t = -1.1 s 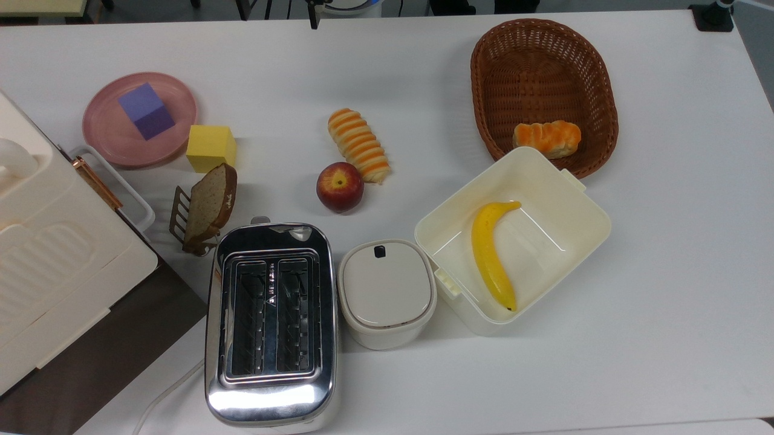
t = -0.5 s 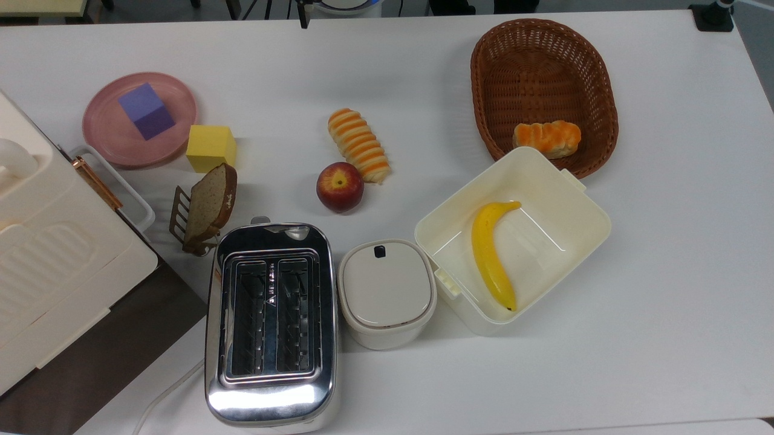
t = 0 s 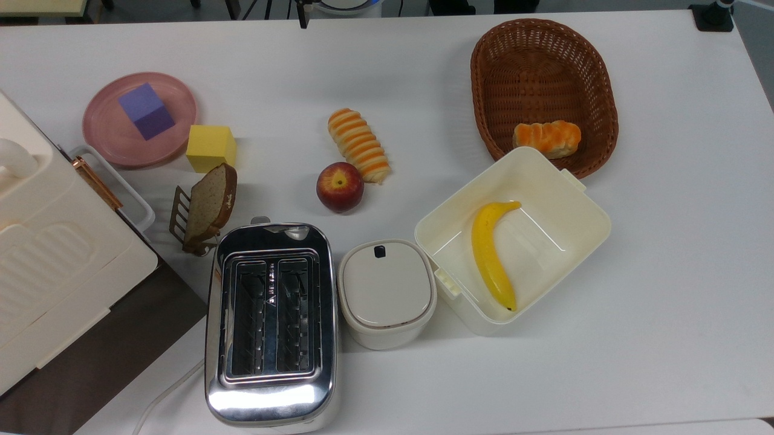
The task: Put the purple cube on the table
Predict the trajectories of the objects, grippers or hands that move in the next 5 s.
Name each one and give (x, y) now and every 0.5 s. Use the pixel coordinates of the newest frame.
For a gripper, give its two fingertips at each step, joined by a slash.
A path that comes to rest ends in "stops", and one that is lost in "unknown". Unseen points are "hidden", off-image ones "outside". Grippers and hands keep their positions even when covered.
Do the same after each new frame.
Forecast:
gripper: (238, 15)/(301, 23) (238, 15)/(301, 23) (238, 15)/(301, 23) (199, 8)/(260, 20) (125, 5)/(177, 25) (95, 33)/(140, 58) (97, 65)/(138, 92) (109, 86)/(149, 112) (120, 99)/(160, 124) (128, 104)/(159, 124) (130, 107)/(156, 123)

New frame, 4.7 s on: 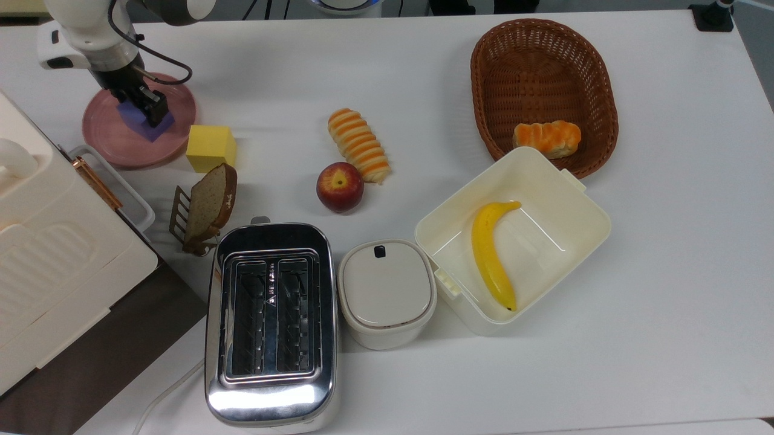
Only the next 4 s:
purple cube: (145, 116) (147, 115) (169, 103) (226, 113) (261, 121) (278, 151) (276, 179) stops
gripper: (130, 107)/(156, 123) (130, 107)/(155, 123) (154, 94)/(183, 108) (209, 106)/(241, 117) (241, 114)/(275, 122) (242, 112)/(292, 123) (234, 104)/(290, 117) outside outside

